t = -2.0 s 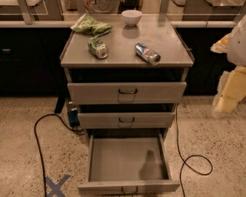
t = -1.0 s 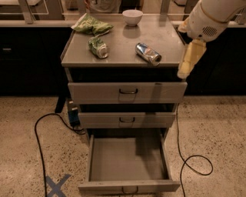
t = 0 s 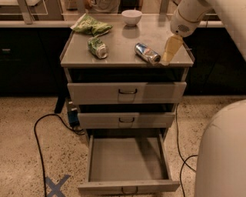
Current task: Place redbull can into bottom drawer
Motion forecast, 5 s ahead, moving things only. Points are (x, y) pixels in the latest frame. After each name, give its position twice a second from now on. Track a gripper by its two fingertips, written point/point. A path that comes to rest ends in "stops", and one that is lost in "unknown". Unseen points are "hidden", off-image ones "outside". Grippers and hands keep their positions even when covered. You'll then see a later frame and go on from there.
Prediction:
robot gripper with yellow fingers: (164, 64)/(171, 26) (156, 60)/(164, 25) (142, 53)/(151, 22) (136, 49)/(151, 22) (133, 47)/(151, 23) (131, 47)/(151, 25) (131, 50)/(152, 30) (132, 54)/(154, 35) (135, 57)/(156, 41) (136, 59)/(156, 43) (140, 58)/(154, 47)

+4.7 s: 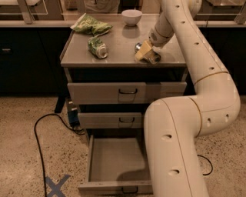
silver and blue Red Bull can: (148, 54) (149, 53) (150, 50) (154, 42) (158, 49) (162, 64) (163, 73) (163, 70) (159, 72) (149, 89) (143, 107)
robot gripper with yellow fingers: (137, 60)/(156, 44) (141, 58)/(152, 48) (143, 56)/(151, 47) (147, 49)/(155, 39) (151, 57)/(158, 46) (155, 72)/(160, 59) (155, 80)/(160, 67) (155, 78)/(161, 64) (151, 80)/(156, 67) (143, 96)/(148, 84) (138, 113)/(143, 101)

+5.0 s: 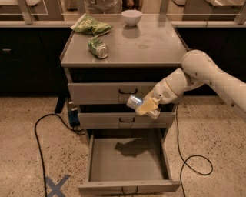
silver and blue Red Bull can: (143, 107) (145, 117) (145, 122) (141, 125) (138, 128) (137, 131) (136, 134) (135, 135) (130, 137) (125, 140) (123, 146)
robot gripper with yellow fingers: (138, 113)/(143, 101) (140, 124)/(145, 110) (141, 129)/(146, 115) (137, 132)/(142, 119) (133, 135)/(138, 122) (132, 137)/(137, 126) (131, 140)/(137, 130) (130, 140)/(135, 130) (125, 143)/(130, 132) (121, 146)/(126, 135) (119, 151)/(124, 141)

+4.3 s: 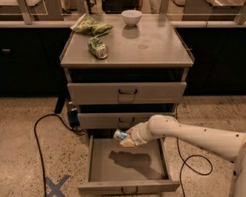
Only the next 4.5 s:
silver and blue Red Bull can: (126, 139) (124, 144) (122, 149) (120, 154) (120, 156) (120, 158) (120, 160) (120, 161) stops
robot gripper with yellow fingers: (121, 144)/(126, 133) (120, 149)/(125, 139) (118, 155)/(123, 145) (117, 159)/(122, 149) (117, 160)/(122, 152) (117, 162)/(122, 155) (116, 164)/(121, 156) (116, 164)/(121, 157) (116, 166)/(121, 158) (115, 167)/(123, 156)

